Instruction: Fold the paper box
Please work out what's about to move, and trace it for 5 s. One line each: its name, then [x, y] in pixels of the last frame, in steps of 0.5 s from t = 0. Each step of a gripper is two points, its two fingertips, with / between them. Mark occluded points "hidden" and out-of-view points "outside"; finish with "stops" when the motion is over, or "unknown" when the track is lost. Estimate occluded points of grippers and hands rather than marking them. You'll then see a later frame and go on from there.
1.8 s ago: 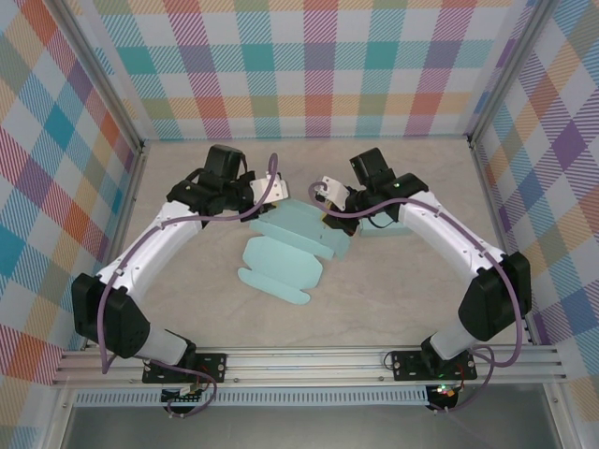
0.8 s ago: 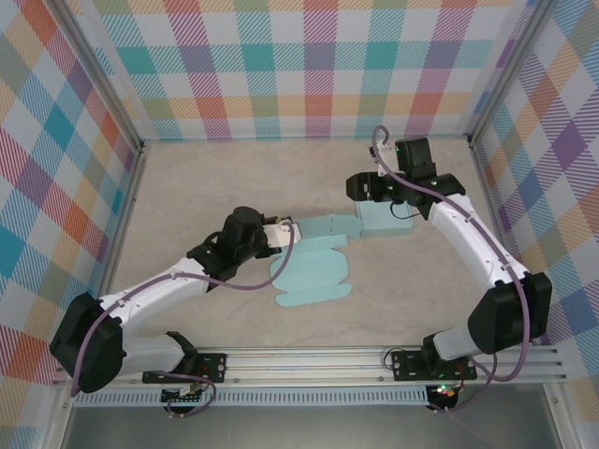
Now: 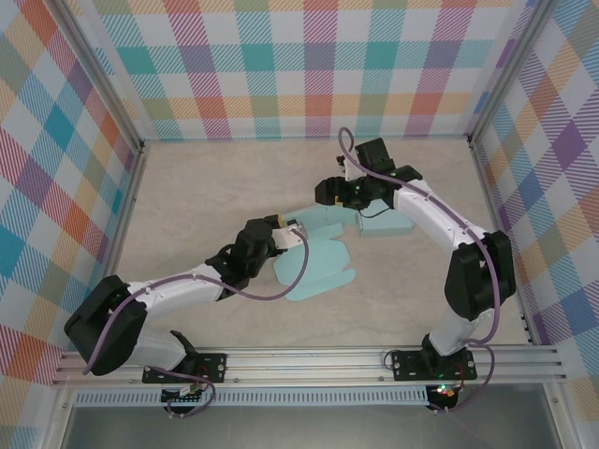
light blue paper box: [312, 248] [314, 245] [316, 243] [320, 240] [321, 240] [321, 240] [325, 239] [323, 239] [324, 246] [320, 250] [315, 253]
robot's right gripper: [317, 198]/[335, 201] [316, 200]/[325, 203] [322, 206]/[334, 209] [344, 223]/[357, 226] [336, 214]/[351, 215] [334, 213]/[349, 215] [334, 218]/[344, 220] [327, 214]/[336, 218] [329, 222]/[342, 229] [355, 212]/[371, 221] [363, 192]/[372, 197]

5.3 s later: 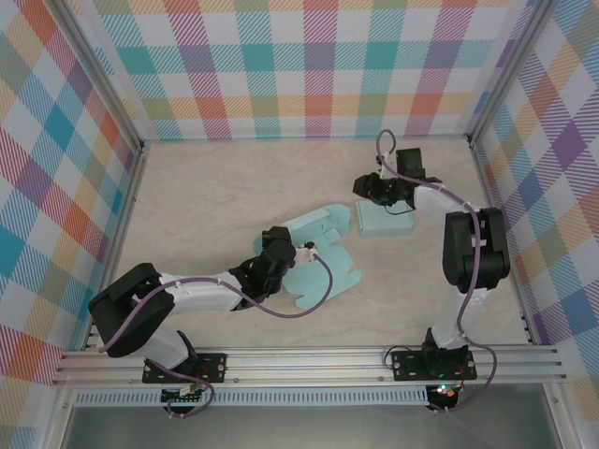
light blue paper box: [312, 254] [312, 254] [314, 254] [314, 255] [314, 255] [314, 255] [315, 251] [317, 249] [319, 248] stops
robot's left gripper: [282, 227]/[282, 228] [282, 229]/[281, 229] [280, 233]/[280, 233] [281, 232]/[281, 232] [281, 231]/[281, 231] [281, 232]/[281, 232] [284, 227]/[284, 227] [289, 230]/[289, 231] [289, 230]/[289, 231] [287, 210]/[299, 237] [214, 201]/[255, 206]
robot's right gripper: [352, 189]/[358, 193] [333, 199]/[338, 201] [329, 203]/[334, 206] [328, 210]/[333, 213] [333, 221]/[339, 223] [328, 225]/[337, 225] [328, 226]/[339, 223] [326, 220]/[336, 216] [325, 221]/[332, 217] [328, 219]/[330, 218] [335, 214]/[337, 214]

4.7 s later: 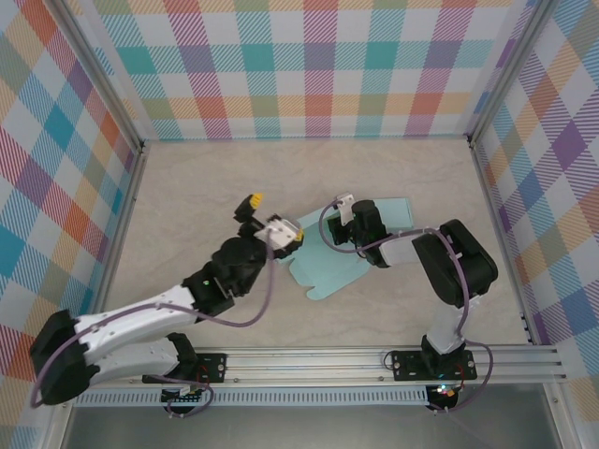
light blue paper box: [323, 247] [323, 244] [330, 237] [329, 238] [325, 239] [320, 239] stops
robot's left gripper: [264, 197]/[295, 222] [209, 208]/[247, 205] [246, 217]/[279, 214] [257, 216]/[289, 212] [264, 214]/[295, 209] [256, 224]/[285, 215] [251, 253]/[271, 243] [274, 242]/[289, 235] [291, 227]/[302, 223] [290, 225]/[303, 223] [234, 218]/[253, 216]
robot's right gripper: [330, 220]/[332, 219] [339, 213]/[340, 212] [350, 205]/[352, 205] [351, 205]/[352, 205] [348, 210]/[349, 209] [344, 211]/[346, 211] [345, 211]/[347, 211] [344, 211]/[346, 211] [343, 212]/[345, 211] [344, 211]/[346, 211] [346, 207]/[348, 207]

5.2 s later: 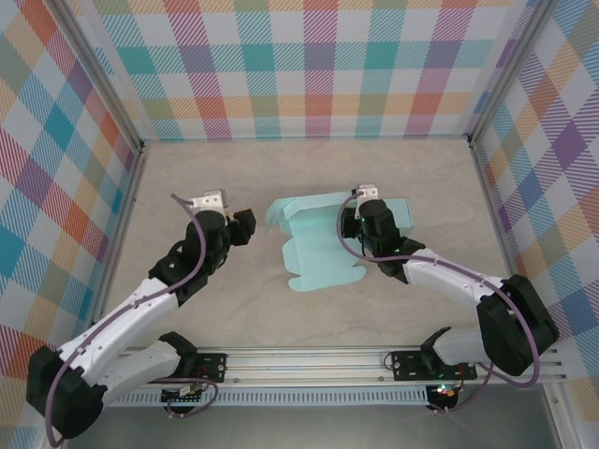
light blue paper box: [319, 239] [322, 242] [323, 243] [321, 241] [317, 240] [311, 240] [300, 240] [296, 241] [297, 242] [293, 241] [290, 243]
robot's left gripper: [227, 214]/[247, 211] [257, 209]/[273, 210] [281, 226]/[293, 230] [291, 224]/[299, 229] [286, 212]/[296, 216] [282, 205]/[284, 206] [268, 200]/[272, 200] [263, 205]/[279, 205] [259, 214]/[274, 215] [267, 212]/[268, 212] [258, 208]/[263, 207]
robot's right gripper: [345, 208]/[347, 208] [346, 213]/[348, 213] [346, 213]/[348, 213] [345, 214]/[346, 213] [341, 215]/[343, 215] [336, 218]/[338, 218] [325, 218]/[327, 218] [325, 218]/[327, 218] [326, 220]/[328, 220] [323, 225]/[325, 225] [315, 224]/[317, 224]

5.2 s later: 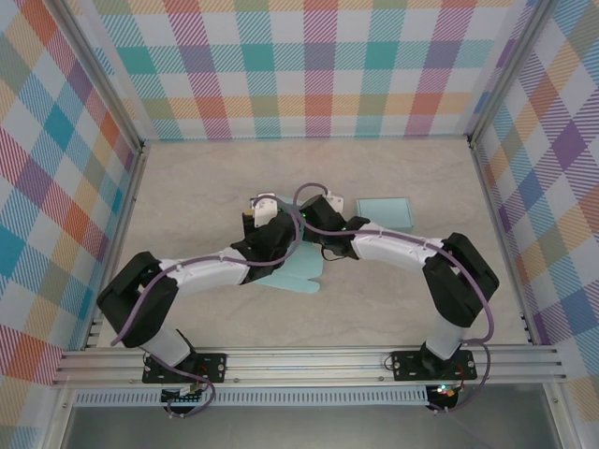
light blue paper box: [289, 243] [307, 249] [317, 274] [319, 266] [317, 262] [313, 260] [309, 258] [308, 257] stops
robot's left gripper: [252, 212]/[270, 210] [252, 221]/[285, 216] [230, 229]/[265, 221] [224, 232]/[259, 224] [220, 234]/[255, 225] [220, 235]/[254, 227] [212, 239]/[245, 231] [209, 237]/[243, 227] [217, 239]/[250, 231] [218, 244]/[250, 237] [221, 252]/[252, 246]
robot's right gripper: [317, 226]/[318, 226] [337, 231]/[339, 231] [337, 256]/[338, 256] [336, 254]/[338, 253] [336, 252]/[340, 250] [325, 245]/[343, 234] [314, 204]/[348, 192] [359, 220]/[398, 220] [380, 253]/[417, 259] [367, 277]/[400, 284] [351, 281]/[383, 286]

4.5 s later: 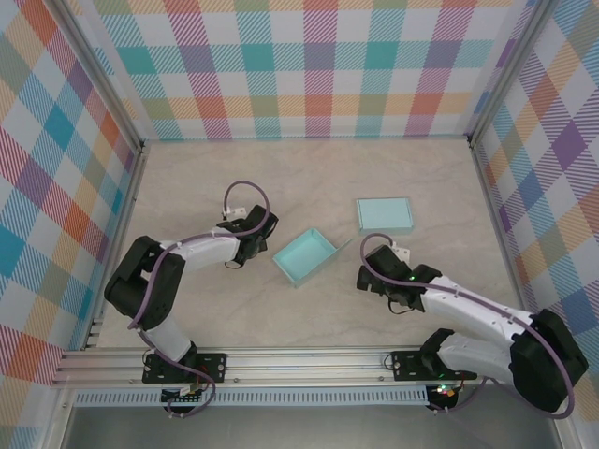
light blue paper box: [308, 257] [306, 253] [304, 249] [302, 245] [307, 244] [307, 243] [307, 242] [305, 242] [304, 241] [303, 235] [302, 231]
robot's left gripper: [219, 244]/[250, 238] [221, 252]/[252, 246] [236, 257]/[267, 250] [246, 265]/[277, 259] [268, 270]/[300, 266] [228, 229]/[260, 226] [259, 217]/[282, 235] [260, 207]/[281, 228] [256, 202]/[277, 223] [263, 198]/[276, 215] [271, 201]/[278, 214]
robot's right gripper: [366, 277]/[400, 284] [351, 281]/[383, 286] [342, 274]/[374, 276] [326, 239]/[356, 241] [330, 214]/[359, 216] [359, 215]/[393, 216] [369, 226]/[402, 227] [342, 257]/[363, 248] [328, 251]/[345, 242] [323, 228]/[332, 223] [318, 224]/[326, 218]

